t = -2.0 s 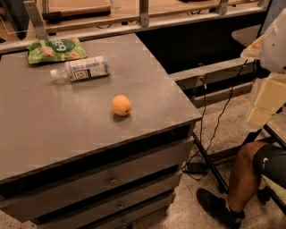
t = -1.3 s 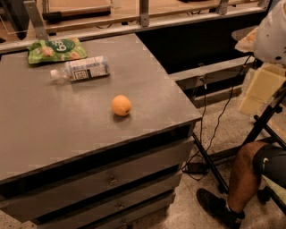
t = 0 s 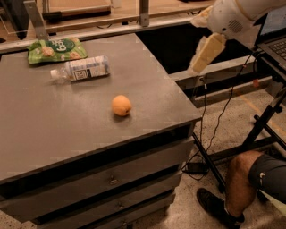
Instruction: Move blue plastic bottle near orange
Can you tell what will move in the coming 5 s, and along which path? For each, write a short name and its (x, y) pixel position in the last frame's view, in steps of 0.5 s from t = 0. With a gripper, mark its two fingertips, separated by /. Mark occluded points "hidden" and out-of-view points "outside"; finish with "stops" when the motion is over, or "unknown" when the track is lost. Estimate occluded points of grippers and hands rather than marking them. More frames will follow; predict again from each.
robot gripper: (192, 72)/(192, 21) (173, 76)/(178, 27) (164, 76)/(171, 30) (157, 74)/(164, 29) (139, 69)/(146, 27) (127, 69)/(129, 30) (115, 71)/(114, 34) (108, 73)/(108, 40) (105, 74)/(104, 42) (103, 74)/(102, 45) (102, 71)/(101, 48)

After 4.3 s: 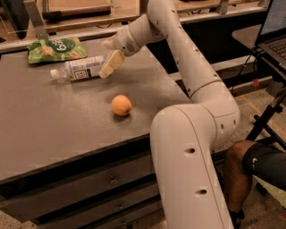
clear plastic bottle with blue label: (83, 69) (84, 68) (85, 66) (91, 64) (106, 62) (117, 69) (122, 76) (125, 82) (126, 84) stops
robot gripper: (103, 75)/(102, 44) (102, 72)/(101, 47) (102, 69)/(101, 50) (107, 66)/(106, 51) (123, 64)/(121, 49) (134, 71)/(132, 56) (140, 79)/(138, 64) (142, 85)/(140, 69) (143, 87)/(141, 72) stops

